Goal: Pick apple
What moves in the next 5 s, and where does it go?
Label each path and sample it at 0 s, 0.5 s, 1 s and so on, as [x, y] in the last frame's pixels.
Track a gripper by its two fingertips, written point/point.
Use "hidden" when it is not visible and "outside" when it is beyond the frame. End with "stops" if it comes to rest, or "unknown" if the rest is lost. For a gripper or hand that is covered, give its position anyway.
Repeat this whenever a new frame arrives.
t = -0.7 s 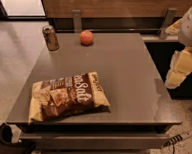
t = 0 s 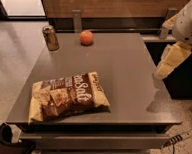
robot gripper: [157, 76]/[163, 25] [138, 64]/[151, 21] [119, 51]/[140, 16] [105, 41]/[131, 13] [101, 37]/[126, 12] [96, 33]/[121, 11] [88, 33]/[111, 14] [80, 37]/[100, 20] [76, 42]/[95, 27] [73, 45]/[91, 32] [74, 43]/[85, 33]

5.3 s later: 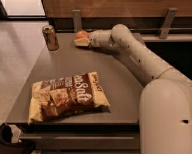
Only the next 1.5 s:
red apple: [83, 38] [83, 36] [83, 33] [84, 32]
robot gripper: [74, 42]/[82, 34] [75, 40]/[82, 32] [76, 38]/[82, 30] [76, 36]/[83, 29]

